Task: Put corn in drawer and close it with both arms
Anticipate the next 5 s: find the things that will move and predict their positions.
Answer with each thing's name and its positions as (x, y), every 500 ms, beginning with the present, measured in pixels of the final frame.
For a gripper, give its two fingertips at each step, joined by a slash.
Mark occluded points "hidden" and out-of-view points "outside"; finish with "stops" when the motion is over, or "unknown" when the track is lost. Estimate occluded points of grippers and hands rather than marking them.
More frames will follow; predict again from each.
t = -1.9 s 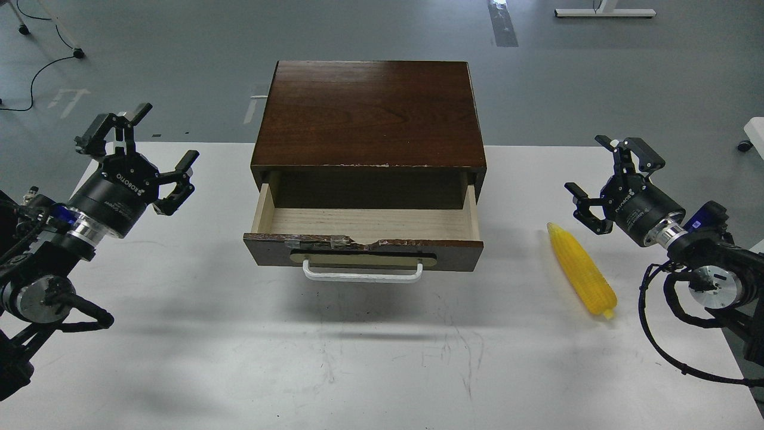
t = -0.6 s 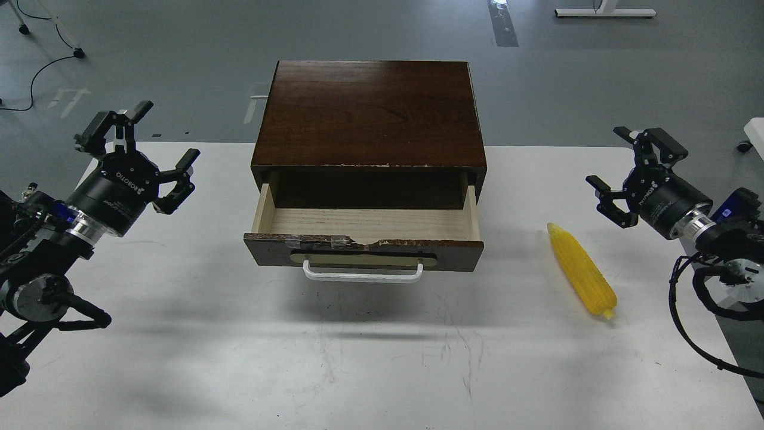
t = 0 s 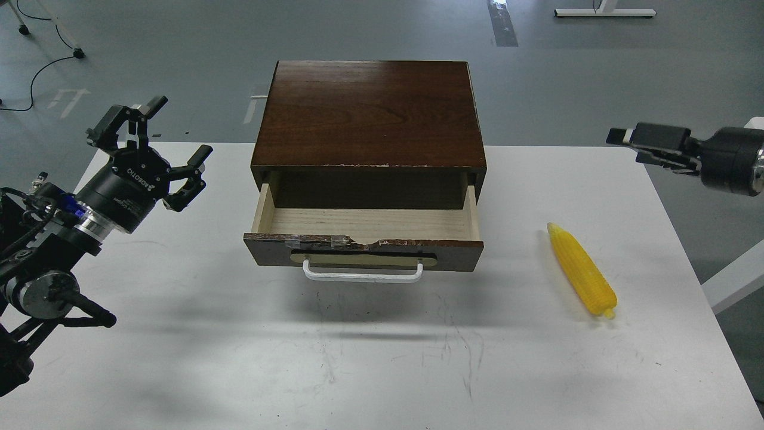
yellow corn cob: (583, 270) (583, 270) (583, 270) (587, 260) (560, 121) (390, 128) (335, 184) (345, 205) (355, 215) stops
robot's left gripper: (154, 94)/(199, 139) (157, 92)/(202, 137) (155, 91)/(200, 137) (155, 91)/(201, 136) (153, 88)/(199, 134) (151, 86)/(198, 133) (145, 83)/(192, 130) (145, 83)/(192, 130) (141, 81)/(188, 128) (142, 82)/(188, 130) (149, 60)/(187, 111)
robot's right gripper: (598, 182)/(631, 188) (593, 268)/(629, 262) (582, 273)/(600, 269) (589, 271)/(591, 270) (555, 105)/(557, 104) (381, 142)/(383, 139) (352, 205)/(353, 196) (365, 226)/(371, 182) (351, 175)/(374, 127) outside/(503, 26) (572, 118)/(563, 158)

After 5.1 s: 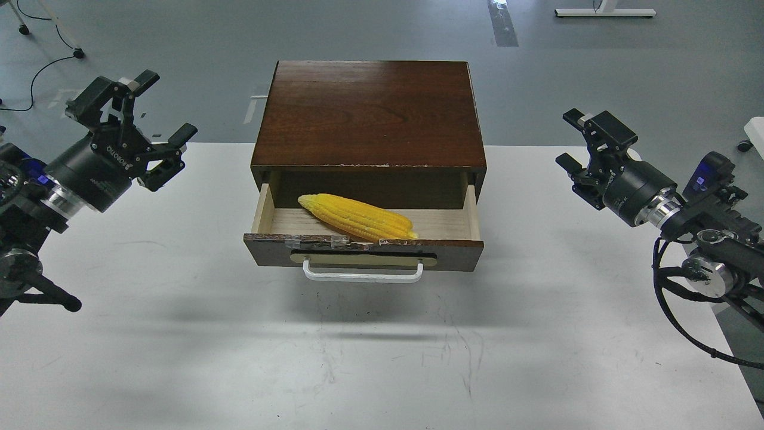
yellow corn cob: (357, 217) (357, 217) (357, 217) (357, 217) (357, 217) (357, 217) (357, 216) (358, 211) (359, 205) (359, 198) hidden
wooden drawer with white handle: (364, 226) (364, 226) (364, 226) (364, 226) (364, 226) (364, 226) (364, 225) (364, 219) (364, 214) (365, 207) (366, 201)
robot's left gripper: (161, 41)/(196, 93) (428, 177)/(412, 158) (448, 346)/(447, 342) (411, 334)/(411, 334) (386, 301)/(386, 301) (373, 288)/(373, 288) (370, 281)/(370, 281) (363, 270)/(363, 270) (362, 260)/(362, 260) (361, 254)/(361, 254) (357, 242)/(357, 242)
robot's right gripper: (577, 127)/(568, 167) (618, 131)/(591, 174) (617, 153)/(589, 195) (614, 163)/(588, 205) (613, 166)/(587, 207) (612, 167)/(586, 209) (607, 174)/(581, 215) (607, 175)/(581, 216) (606, 179)/(581, 220) (605, 180)/(579, 221) (599, 186)/(574, 226)

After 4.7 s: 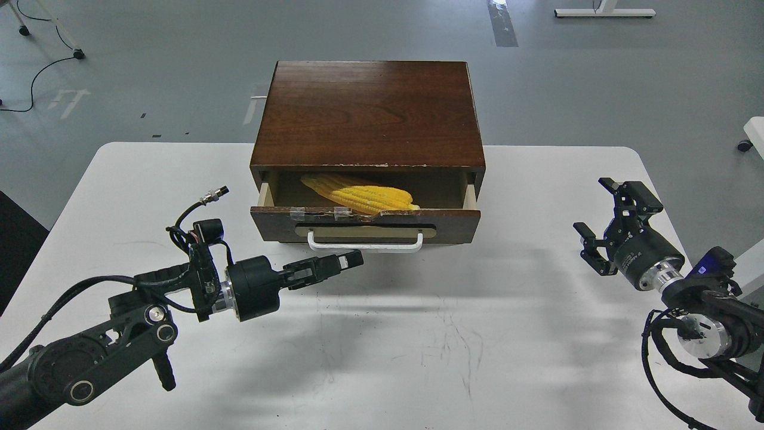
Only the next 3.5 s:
wooden drawer with white handle: (365, 205) (367, 198) (368, 191) (368, 187) stops
robot's left gripper: (360, 250)/(360, 250) (355, 237)/(355, 237) (353, 220)/(353, 220) (350, 213)/(350, 213) (355, 210)/(355, 210) (361, 228)/(353, 243) (232, 78)/(263, 127) (151, 127)/(186, 170)

